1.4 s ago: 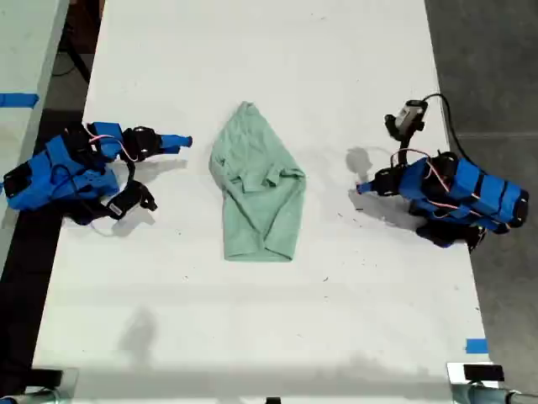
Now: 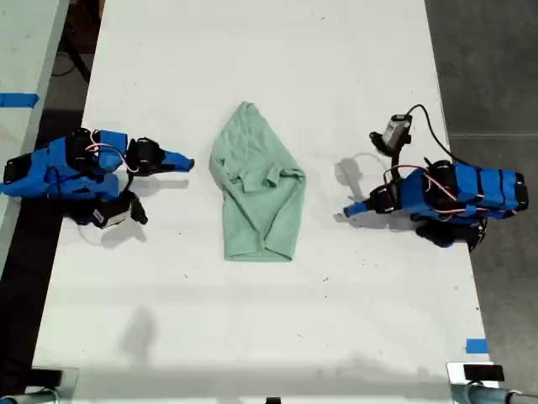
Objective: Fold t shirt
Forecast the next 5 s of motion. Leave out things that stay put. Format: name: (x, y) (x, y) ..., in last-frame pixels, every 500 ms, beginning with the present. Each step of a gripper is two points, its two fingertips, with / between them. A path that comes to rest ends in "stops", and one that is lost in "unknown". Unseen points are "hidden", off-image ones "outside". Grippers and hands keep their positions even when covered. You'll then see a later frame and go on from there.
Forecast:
green t-shirt: (258, 188) (258, 188) (258, 188) (259, 204) (255, 194) (262, 186) (266, 181) stops
robot's left gripper: (193, 169)/(194, 167) (222, 217)/(233, 217) (245, 256)/(255, 260) (247, 277)/(247, 277) (234, 229)/(234, 229) (230, 137)/(240, 139) (153, 77)/(153, 77) (192, 173)/(192, 173) (188, 188)/(188, 188) (183, 208)/(183, 208) (182, 208)/(183, 209)
robot's right gripper: (357, 208)/(349, 210) (317, 225)/(293, 234) (290, 242)/(270, 253) (285, 267)/(283, 268) (277, 210)/(275, 211) (308, 127)/(289, 133) (362, 118)/(359, 119) (367, 210)/(366, 211) (363, 216)/(360, 219) stops

